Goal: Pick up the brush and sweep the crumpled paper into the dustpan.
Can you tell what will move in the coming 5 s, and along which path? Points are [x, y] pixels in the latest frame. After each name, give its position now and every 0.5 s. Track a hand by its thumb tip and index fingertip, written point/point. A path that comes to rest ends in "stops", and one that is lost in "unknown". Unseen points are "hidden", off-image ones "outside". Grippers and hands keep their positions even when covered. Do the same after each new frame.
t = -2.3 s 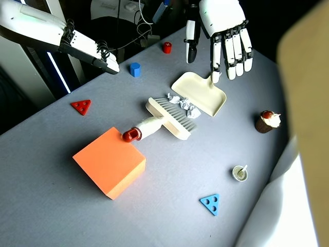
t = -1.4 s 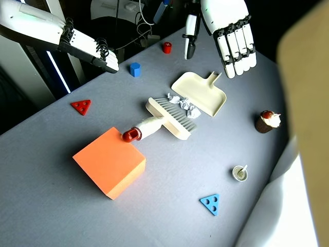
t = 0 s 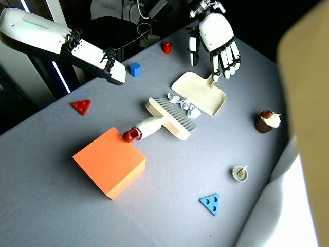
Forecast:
left robot hand: [72, 62]/[121, 82] [73, 61]/[122, 81] [73, 61]/[122, 81] [73, 60]/[123, 81] [73, 60]/[123, 80] [73, 60]/[123, 80] [73, 61]/[123, 81] [78, 63]/[125, 78] [92, 78]/[136, 73] [98, 96]/[139, 84] [116, 110]/[152, 101]
right robot hand: [194, 65]/[216, 81] [197, 67]/[220, 82] [200, 68]/[223, 83] [201, 70]/[224, 83] [202, 71]/[224, 84] [200, 74]/[221, 85] [201, 73]/[215, 81] [205, 73]/[214, 81] [208, 75]/[217, 83] [208, 77]/[218, 84] [209, 78]/[218, 86]

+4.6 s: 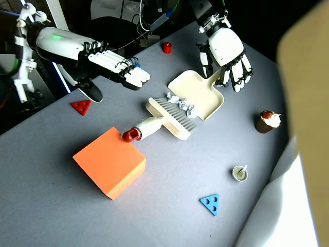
cream dustpan: [197, 94] [198, 96] [197, 98] [196, 100] stops
white brush with red handle tip: [163, 121] [163, 121] [163, 121] [163, 121] [164, 121] [157, 118] [152, 119] [158, 115] [170, 108] [172, 104] [177, 98]
crumpled paper: [173, 98] [173, 98] [173, 99] [173, 100] [172, 100] [169, 100] [167, 102] [167, 103] hidden hidden hidden
crumpled paper: [192, 112] [192, 112] [192, 112] [193, 112] [194, 113] [195, 108] [194, 106] [191, 105] hidden hidden hidden
left robot hand: [99, 99]/[139, 87] [120, 112]/[155, 105] [135, 127]/[171, 122] [145, 138]/[180, 137] [147, 142]/[174, 150] [147, 141]/[152, 142] [144, 143]/[143, 140] [154, 142]/[156, 133] [171, 137]/[172, 124] [173, 131]/[174, 117] [180, 123]/[179, 109]
right robot hand: [208, 77]/[217, 84] [209, 79]/[218, 86] [209, 81]/[218, 87] [207, 83]/[217, 90] [207, 83]/[217, 90] [208, 84]/[218, 90] [208, 84]/[218, 91] [205, 83]/[215, 90] stops

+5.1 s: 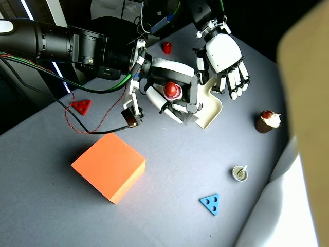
white brush with red handle tip: [178, 97] [181, 95] [181, 101] [177, 101] [178, 94] [180, 88] [174, 92] [164, 94] [155, 96] [146, 103] [140, 117]
left robot hand: [182, 121]/[180, 108] [184, 119]/[180, 108] [181, 125]/[177, 115] [178, 127]/[174, 116] [181, 118]/[176, 108] [184, 111]/[177, 101] [178, 118]/[172, 106] [167, 119]/[163, 105] [157, 120]/[153, 105] [144, 118]/[155, 102] [128, 112]/[172, 97]
right robot hand: [204, 83]/[214, 90] [204, 83]/[214, 90] [203, 83]/[214, 90] [203, 83]/[214, 90] [203, 83]/[215, 89] [204, 83]/[215, 89] [204, 83]/[217, 90] [203, 84]/[222, 94] [203, 84]/[227, 98] [206, 80]/[234, 97] [212, 72]/[243, 89]

